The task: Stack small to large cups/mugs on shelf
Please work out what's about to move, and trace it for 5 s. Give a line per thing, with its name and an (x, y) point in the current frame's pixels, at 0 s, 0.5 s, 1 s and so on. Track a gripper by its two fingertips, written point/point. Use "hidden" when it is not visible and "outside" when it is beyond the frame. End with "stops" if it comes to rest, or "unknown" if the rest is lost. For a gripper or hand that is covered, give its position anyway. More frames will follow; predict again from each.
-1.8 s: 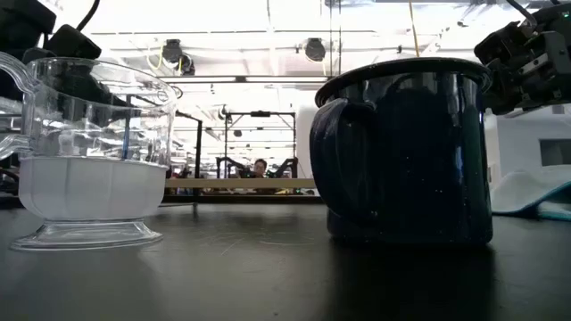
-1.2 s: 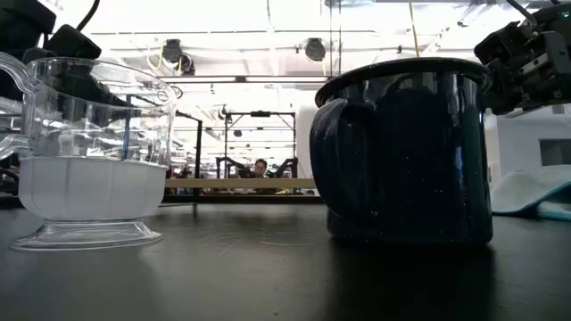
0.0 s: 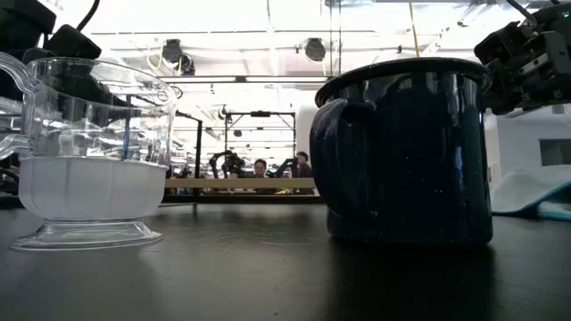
left gripper: (134, 116)/(141, 111) (134, 116)/(141, 111) (134, 116)/(141, 111) (134, 116)/(141, 111) (134, 115)/(141, 111) (132, 69)/(127, 96) (103, 27)/(124, 66) (75, 15)/(130, 45) (136, 36)/(150, 34) (143, 31)/(162, 38) (139, 53)/(176, 76)
right gripper: (437, 118)/(446, 123) (437, 118)/(446, 123) (437, 118)/(446, 123) (437, 118)/(446, 123) (437, 118)/(446, 123) (437, 112)/(446, 118) (438, 105)/(447, 111) (438, 102)/(447, 107) (438, 103)/(447, 108) stops

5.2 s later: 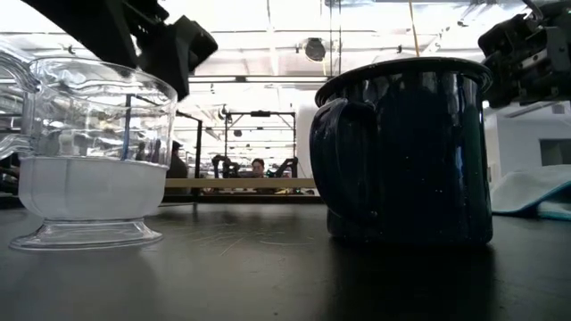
clear footed glass cup: (92, 153) (92, 153) (92, 153) (92, 153) (93, 138) (97, 101) (101, 64) (114, 27) (104, 20) (100, 43) (100, 59)
left gripper: (134, 69)/(181, 100) (127, 85)/(172, 113) (126, 103)/(166, 122) (122, 107)/(161, 127) (115, 98)/(154, 117) (120, 71)/(150, 87) (125, 44)/(145, 57) (129, 12)/(143, 21) (114, 4)/(127, 13) (100, 37)/(107, 46) (95, 62)/(89, 75)

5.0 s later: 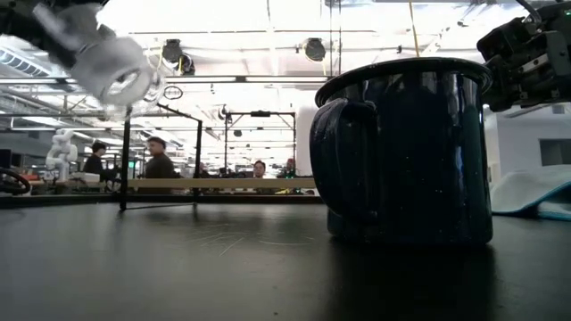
clear footed glass cup: (100, 59) (178, 23) (212, 39) (217, 98) (207, 109) (201, 120) (197, 129) (204, 132) (200, 141) (198, 148) (199, 151)
left gripper: (95, 62)/(89, 75) (180, 23)/(171, 33) (212, 37)/(203, 44) (220, 95)/(226, 97) (211, 107)/(217, 109) (206, 120)/(212, 122) (204, 131)/(209, 133) (209, 132)/(214, 134) (205, 142)/(210, 143) (204, 149)/(209, 150) (205, 152)/(210, 153)

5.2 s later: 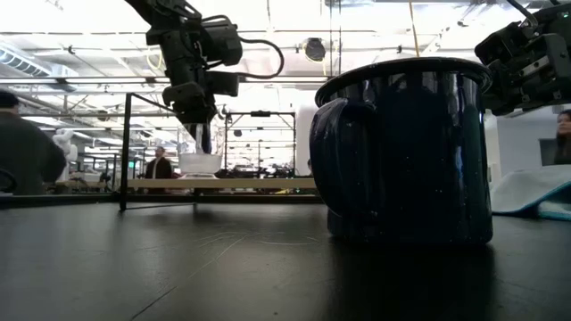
left gripper: (205, 152)/(211, 153) (197, 154)/(208, 154) (215, 117)/(223, 115) (234, 79)/(238, 77) (191, 17)/(211, 24) (140, 19)/(172, 12) (116, 74)/(143, 47) (104, 100)/(130, 77) (92, 127)/(117, 107) (99, 121)/(115, 108) (96, 124)/(113, 111)
right gripper: (437, 119)/(446, 124) (437, 119)/(446, 124) (437, 119)/(446, 124) (437, 119)/(446, 124) (437, 119)/(446, 124) (437, 119)/(446, 124) (437, 119)/(446, 124) (436, 90)/(444, 67) (435, 61)/(443, 11) outside outside

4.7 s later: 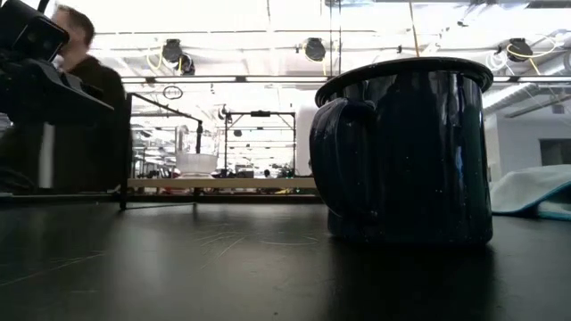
dark blue enamel mug: (403, 152) (403, 152) (403, 152) (403, 152) (402, 152) (395, 152) (389, 153) (388, 127) (391, 82) (395, 37) (385, 26)
left gripper: (102, 119)/(114, 109) (92, 128)/(112, 112) (92, 129)/(110, 111) (92, 130)/(107, 110) (92, 130)/(105, 108) (92, 126)/(105, 106) (93, 123)/(105, 104) (93, 123)/(105, 105) (92, 126)/(105, 109) stops
right gripper: outside outside outside outside (395, 36)/(434, 24) (408, 66)/(444, 57) (421, 97)/(454, 90) (423, 86)/(452, 81) (418, 49)/(441, 44) (413, 12)/(430, 7) outside

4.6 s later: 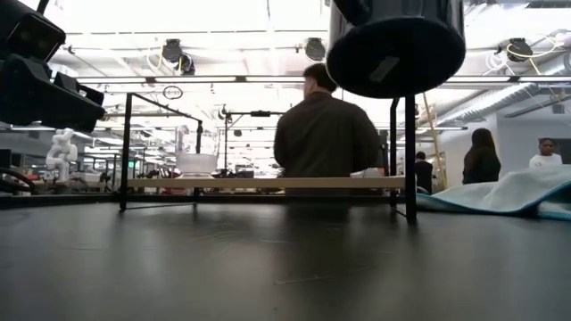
dark blue enamel mug: (395, 29) (383, 25) (370, 22) (327, 12) (299, 54) (289, 103) (280, 116) (274, 134) (275, 135) (276, 143) (277, 143)
left gripper: (92, 130)/(105, 112) (92, 130)/(105, 113) (92, 130)/(105, 113) (91, 132)/(104, 117) (90, 133)/(103, 119) (89, 135)/(101, 126) stops
right gripper: (412, 4)/(428, 0) outside outside outside (316, 25)/(323, 25) (297, 78)/(303, 79) (291, 91)/(296, 93) (285, 109)/(291, 111) (285, 109)/(291, 111) (286, 119)/(292, 121) (285, 118)/(294, 121)

